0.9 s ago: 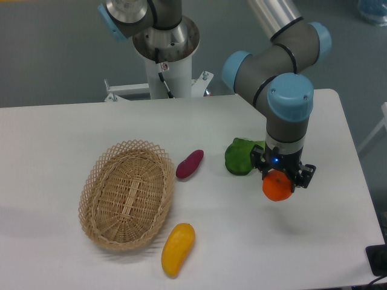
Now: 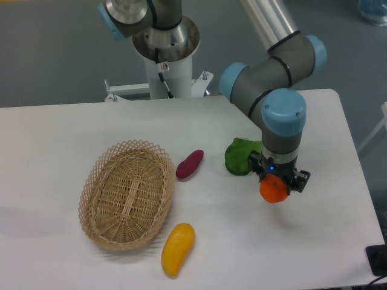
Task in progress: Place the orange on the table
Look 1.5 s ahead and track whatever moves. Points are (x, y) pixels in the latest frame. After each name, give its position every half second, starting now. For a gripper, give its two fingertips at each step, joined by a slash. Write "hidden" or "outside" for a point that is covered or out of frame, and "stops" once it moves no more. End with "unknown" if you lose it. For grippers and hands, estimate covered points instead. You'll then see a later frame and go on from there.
orange fruit: (274, 188) (255, 194) (242, 204) (242, 204)
black robot gripper: (261, 182)/(288, 192) (243, 188)/(268, 198) (230, 195)/(256, 205) (237, 196)/(271, 210)

